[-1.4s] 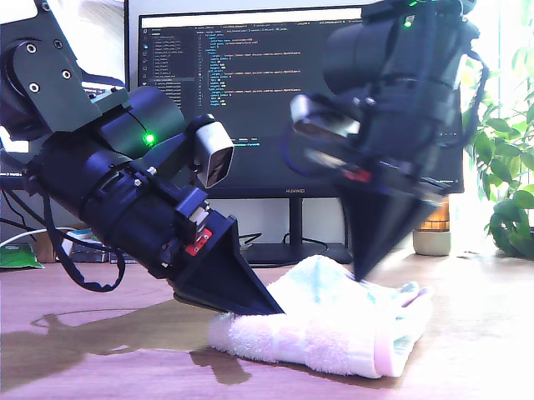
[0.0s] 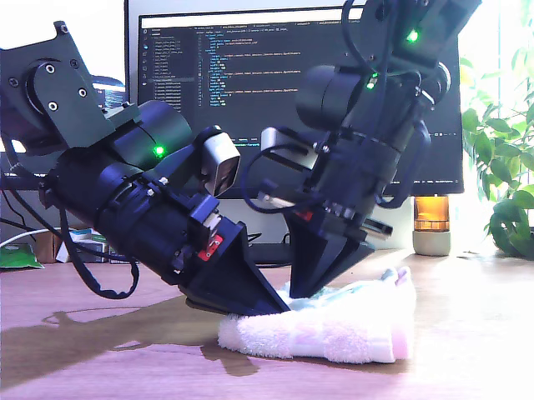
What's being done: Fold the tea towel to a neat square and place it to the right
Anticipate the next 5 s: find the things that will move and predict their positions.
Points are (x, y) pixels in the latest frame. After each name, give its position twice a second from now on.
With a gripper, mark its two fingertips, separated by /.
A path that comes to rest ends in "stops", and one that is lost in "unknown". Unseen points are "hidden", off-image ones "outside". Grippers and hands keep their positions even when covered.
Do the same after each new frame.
folded pale pink tea towel: (322, 320) (303, 320) (303, 320) (303, 320) (301, 319) (303, 316) (353, 308) (404, 300) (441, 307) (474, 319) (507, 330)
left gripper: (287, 315)/(290, 310) (266, 304)/(270, 299) (257, 243)/(261, 238) (206, 238)/(212, 230) (197, 249)/(204, 240) (192, 256)/(198, 246) (178, 267)/(185, 257) (165, 277)/(172, 268) (166, 272)/(173, 263) (171, 263)/(178, 254) (176, 254)/(183, 246)
right gripper: (291, 298)/(299, 298) (289, 188)/(294, 190) (305, 174)/(310, 177) (323, 185)/(327, 190) (296, 244)/(300, 249) (302, 302)/(306, 305) (352, 296)/(358, 299) (401, 290)/(409, 293) (431, 264)/(438, 267) (456, 233)/(461, 236) (481, 202)/(484, 205)

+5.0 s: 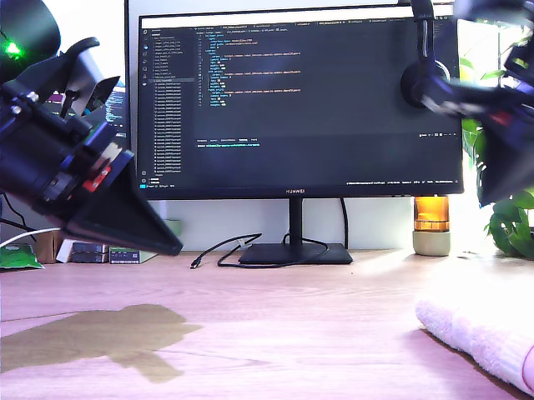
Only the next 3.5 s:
left gripper: (176, 254)/(183, 246) (152, 233)/(158, 225) (63, 161)/(67, 157) outside outside outside outside outside
right gripper: (481, 202)/(484, 205) (477, 160)/(481, 164) outside outside outside outside outside outside

